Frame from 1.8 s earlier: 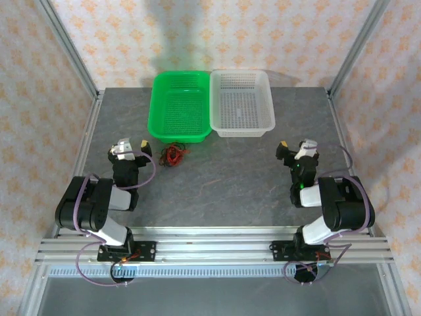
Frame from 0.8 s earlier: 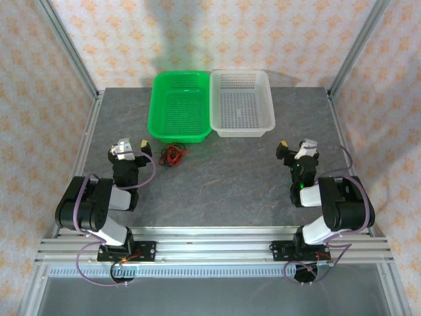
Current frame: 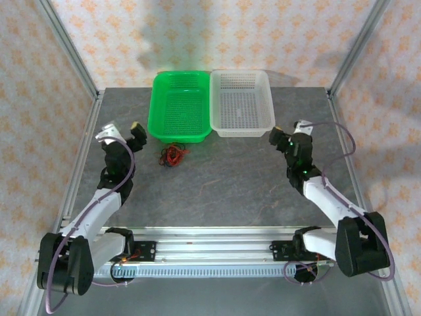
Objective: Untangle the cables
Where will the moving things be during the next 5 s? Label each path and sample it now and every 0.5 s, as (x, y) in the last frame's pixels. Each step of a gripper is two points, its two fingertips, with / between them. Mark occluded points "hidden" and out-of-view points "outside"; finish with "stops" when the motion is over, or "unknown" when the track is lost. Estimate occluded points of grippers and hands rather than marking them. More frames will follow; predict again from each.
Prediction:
red cable: (174, 155) (175, 155) (181, 155) (189, 155) (196, 155) (203, 156) (209, 156) (215, 155) (218, 155) (217, 164) (215, 163)
red cable: (174, 156) (174, 156) (180, 156) (188, 156) (195, 157) (202, 158) (209, 158) (214, 157) (217, 157) (217, 166) (215, 165)
black cable: (172, 154) (172, 154) (178, 155) (186, 156) (194, 157) (202, 158) (209, 159) (214, 159) (216, 158) (216, 165) (214, 163)
left gripper: (111, 126)/(135, 122) (153, 147)/(167, 152) (169, 153)/(179, 159) (178, 155)/(185, 160) (186, 157)/(191, 162) (194, 159)/(198, 163) (202, 162)/(205, 164) (208, 160)/(211, 162) (210, 154)/(215, 159) (203, 149)/(214, 162) (202, 157)/(216, 171)
right gripper: (276, 127)/(298, 126) (271, 140)/(292, 139) (260, 147)/(279, 144) (248, 152)/(264, 148) (236, 158)/(250, 152) (227, 163)/(239, 155) (217, 168)/(229, 159) (216, 169)/(226, 159) (219, 167)/(227, 159) (219, 171)/(225, 164) (220, 170)/(225, 164)

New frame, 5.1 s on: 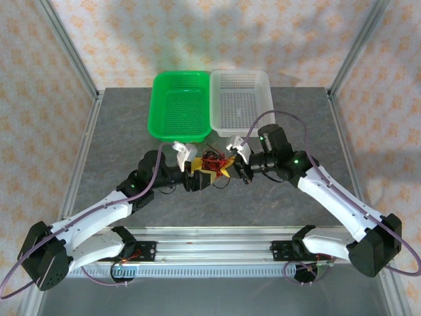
red cable: (214, 163) (215, 161) (207, 157) (203, 151) (204, 152) (207, 161) (210, 168) (211, 166) (216, 161) (220, 153) (220, 154)
red cable: (214, 165) (214, 163) (207, 159) (203, 155) (204, 156) (207, 165) (212, 172) (215, 172) (219, 169) (223, 161) (222, 161)
black cable: (214, 163) (214, 161) (207, 158) (201, 153) (202, 154) (201, 161) (202, 168) (203, 168) (210, 163) (214, 154) (214, 152)
left gripper: (201, 159)/(216, 173) (212, 165)/(216, 168) (205, 163)/(208, 165) (201, 159)/(205, 161) (204, 160)/(207, 162) (195, 159)/(209, 165) (191, 157)/(211, 167) (201, 161)/(215, 169) (211, 168)/(216, 171) (209, 181)/(213, 183) (207, 173)/(216, 178)
right gripper: (220, 170)/(225, 163) (220, 167)/(224, 163) (216, 159)/(219, 156) (216, 147)/(225, 142) (210, 149)/(216, 145) (209, 157)/(213, 153) (211, 162)/(215, 158) (212, 160)/(216, 157) (216, 153)/(219, 150) (222, 144)/(226, 141) (221, 145)/(224, 143)

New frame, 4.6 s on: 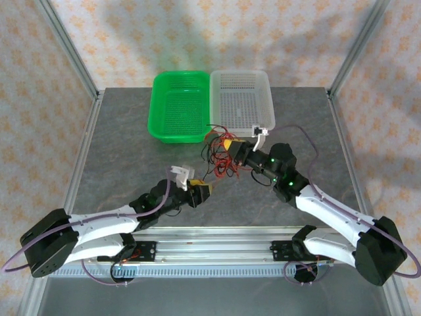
red cable: (221, 151) (220, 154) (218, 157) (218, 151) (222, 154) (213, 163) (208, 167) (204, 171) stops
red cable: (224, 159) (222, 162) (220, 165) (220, 161) (220, 162) (212, 169) (206, 174) (202, 178) (201, 179) stops
black cable: (215, 151) (213, 153) (212, 154) (212, 149) (211, 153) (205, 164) (201, 171) (197, 177) (195, 177) (195, 176) (195, 173)
left gripper: (209, 184)/(212, 186) (207, 171)/(217, 176) (206, 158)/(222, 167) (215, 161)/(221, 164) (210, 164)/(213, 167) (203, 172)/(205, 177) (199, 175)/(202, 182) (197, 178)/(199, 184) (195, 178)/(198, 184) (193, 178)/(196, 183) (188, 176)/(191, 181)
right gripper: (224, 142)/(227, 140) (220, 146)/(224, 144) (217, 150)/(220, 147) (221, 146)/(225, 144) (232, 153)/(235, 150) (227, 164)/(230, 159) (212, 168)/(215, 160) (204, 172)/(206, 165) (201, 173)/(203, 167) (203, 175)/(204, 168) (212, 177)/(214, 170)

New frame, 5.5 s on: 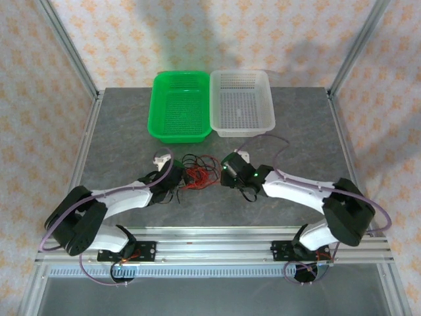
red cable: (196, 177) (195, 179) (193, 179) (194, 179) (197, 179) (202, 179) (203, 181) (204, 183) (198, 181) (194, 179) (199, 182)
black cable: (195, 171) (194, 172) (193, 172) (192, 172) (193, 171) (195, 171) (195, 173) (194, 176) (189, 171) (184, 167) (188, 171)
left gripper: (184, 174)/(186, 179) (191, 162)/(193, 172) (189, 168)/(190, 177) (187, 169)/(190, 177) (185, 171)/(190, 181) (190, 175)/(195, 183) (196, 178)/(200, 184) (202, 180)/(205, 185) (198, 176)/(201, 181) (193, 173)/(196, 178) (194, 177)/(196, 183)
right gripper: (222, 180)/(223, 171) (204, 173)/(206, 164) (199, 176)/(199, 168) (197, 176)/(197, 170) (204, 175)/(203, 169) (212, 172)/(210, 166) (213, 173)/(211, 167) (214, 174)/(211, 169) (223, 180)/(222, 173) (229, 182)/(229, 173) (211, 171)/(212, 161)

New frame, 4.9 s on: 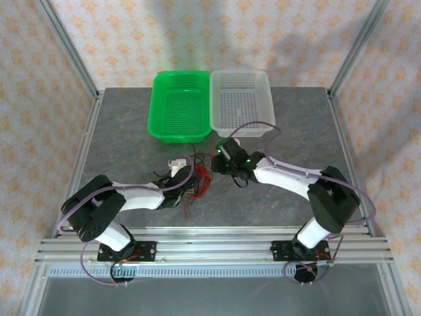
red cable: (204, 167) (207, 169) (205, 168) (203, 168) (201, 168) (201, 168) (201, 168) (204, 149) (201, 128) (210, 89) (237, 58)
red cable: (199, 181) (200, 184) (201, 182) (196, 182) (193, 182) (193, 182) (194, 182) (206, 172) (211, 171) stops
black cable: (187, 171) (189, 174) (191, 174) (192, 174) (193, 174) (193, 174) (194, 174) (201, 171) stops
left gripper: (193, 177)/(195, 182) (194, 178)/(197, 184) (190, 176)/(193, 181) (182, 168)/(191, 175) (176, 162)/(189, 170) (176, 164)/(188, 171) (175, 166)/(188, 173) (178, 167)/(189, 172) (192, 168)/(197, 172) (195, 167)/(200, 172) (189, 165)/(196, 168)
right gripper: (212, 169)/(214, 159) (205, 181)/(205, 172) (209, 171)/(208, 165) (209, 175)/(209, 166) (208, 177)/(209, 167) (206, 173)/(207, 165) (203, 168)/(205, 163) (201, 138)/(203, 133) (201, 123)/(203, 118) (218, 84)/(220, 78) (239, 28)/(243, 25)

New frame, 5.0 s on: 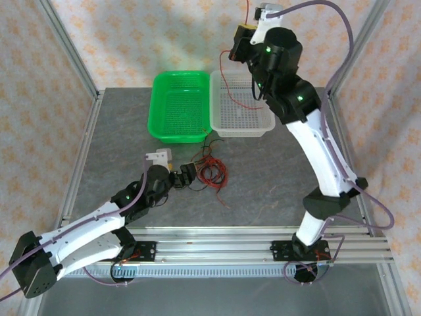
red cable: (237, 58) (237, 83) (239, 101) (242, 108) stops
red cable: (212, 171) (212, 171) (212, 171) (212, 171) (212, 171) (212, 171) (212, 171) (213, 174) (215, 179) (217, 184) (220, 186)
black cable: (203, 169) (203, 169) (203, 169) (203, 169) (203, 169) (203, 169) (203, 170) (206, 175) (209, 183) (212, 190) (215, 194)
left gripper: (189, 165)/(196, 168) (172, 166)/(187, 165) (162, 168)/(183, 165) (166, 169)/(187, 168) (167, 166)/(187, 166) (167, 163)/(186, 162) (167, 162)/(186, 162) (177, 161)/(192, 162) (191, 159)/(201, 162) (206, 157)/(211, 162) (208, 156)/(211, 161)
right gripper: (239, 28)/(243, 25) (233, 61)/(237, 58) (231, 90)/(235, 88) (234, 100)/(242, 97) (227, 118)/(236, 111) (216, 162)/(219, 151) (213, 174)/(214, 166) (215, 176)/(215, 169) (220, 180)/(219, 173) (225, 183)/(222, 177) (229, 185)/(226, 178)

